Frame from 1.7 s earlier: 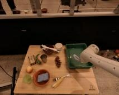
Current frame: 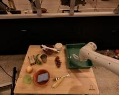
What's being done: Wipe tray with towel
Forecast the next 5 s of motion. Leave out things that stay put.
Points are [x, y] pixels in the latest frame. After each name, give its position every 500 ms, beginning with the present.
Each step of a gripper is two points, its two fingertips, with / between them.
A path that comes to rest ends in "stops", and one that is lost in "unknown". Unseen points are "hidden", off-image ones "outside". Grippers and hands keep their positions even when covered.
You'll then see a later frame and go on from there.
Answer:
white towel: [79, 58] [79, 58] [79, 58] [79, 58] [80, 58] [80, 60] [81, 59] [81, 57] [82, 59] [83, 60] [84, 61]
robot's right gripper: [81, 60]/[80, 59] [80, 59]/[80, 59] [80, 59]/[80, 59] [80, 59]/[80, 59] [81, 60]/[81, 59] [81, 61]/[81, 61] [82, 62]/[82, 61] [82, 59]/[82, 58] [79, 59]/[79, 59] [80, 64]/[80, 63] [85, 63]/[85, 62]

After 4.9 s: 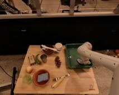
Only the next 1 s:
white towel: [84, 62] [83, 58] [79, 58]
robot's right gripper: [85, 64]/[85, 63] [84, 59]/[84, 59] [80, 59]/[80, 59]

